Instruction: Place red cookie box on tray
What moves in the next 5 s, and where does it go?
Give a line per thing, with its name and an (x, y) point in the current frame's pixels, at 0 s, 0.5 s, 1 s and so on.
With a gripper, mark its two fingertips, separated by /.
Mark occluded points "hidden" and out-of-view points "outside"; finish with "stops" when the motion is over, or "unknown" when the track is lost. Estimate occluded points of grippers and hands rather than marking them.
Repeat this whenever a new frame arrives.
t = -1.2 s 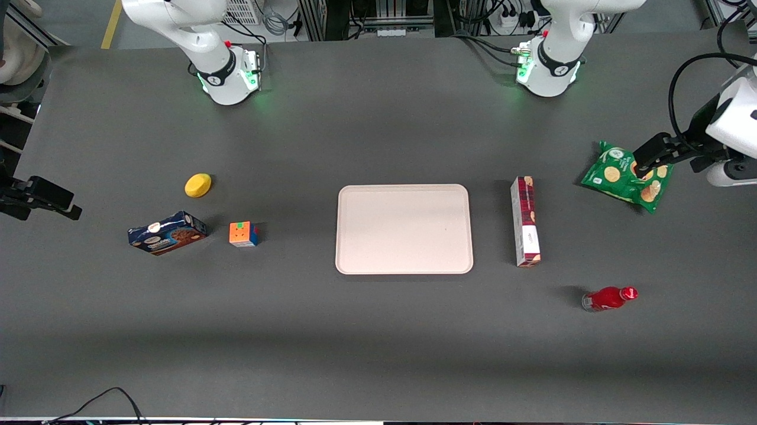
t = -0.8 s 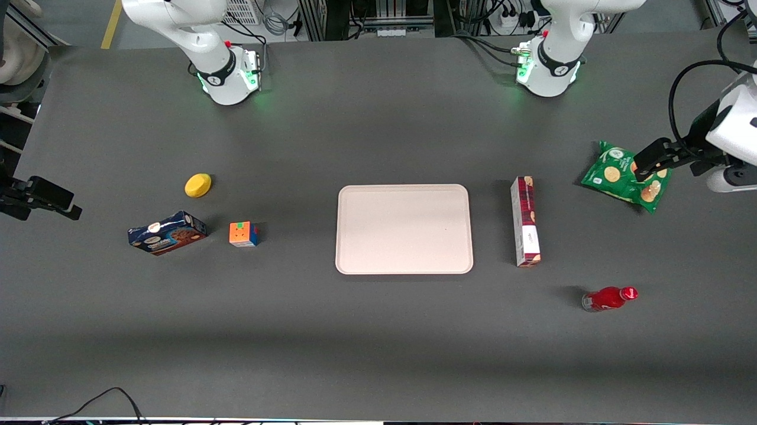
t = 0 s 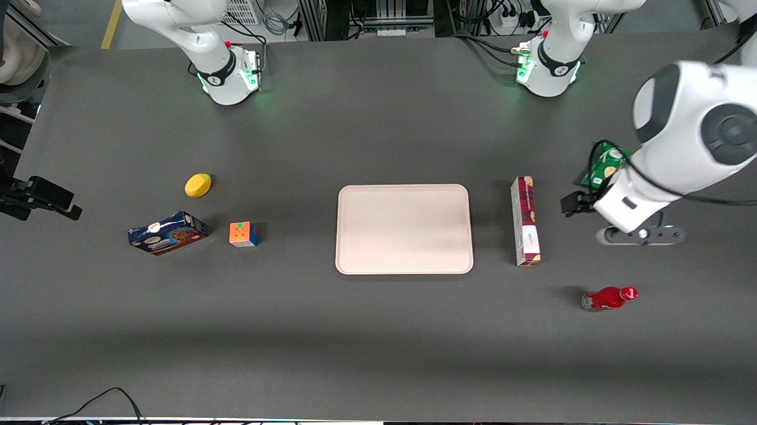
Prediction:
red cookie box: (525, 221) (525, 221) (525, 221) (527, 221) (533, 221) (539, 222) (531, 217) (493, 209) (470, 210) (465, 218) (461, 226)
gripper: (568, 212)/(611, 211) (524, 221)/(560, 222) (511, 222)/(545, 224) (505, 223)/(536, 225) (516, 225)/(528, 226) (525, 226)/(531, 226) (529, 224)/(537, 224) (490, 212)/(497, 212) (450, 224)/(456, 224) (448, 224)/(453, 224) (454, 230)/(460, 230)

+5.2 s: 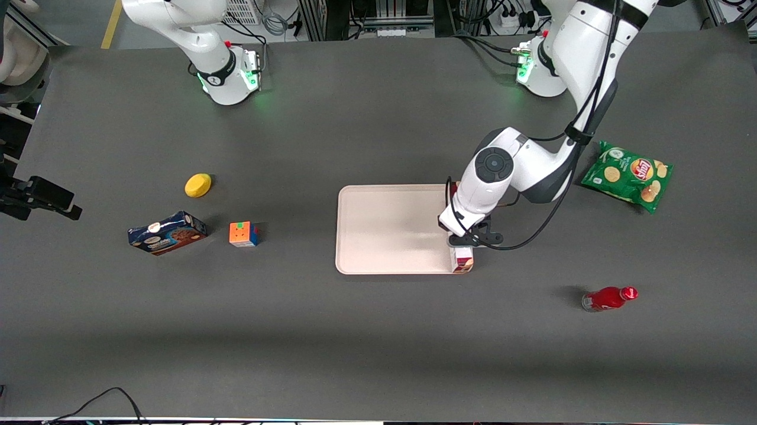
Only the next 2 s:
gripper: (455, 231)/(460, 231) (445, 232)/(468, 230) (481, 252)/(517, 247) (580, 237)/(624, 232) (633, 189)/(682, 182)

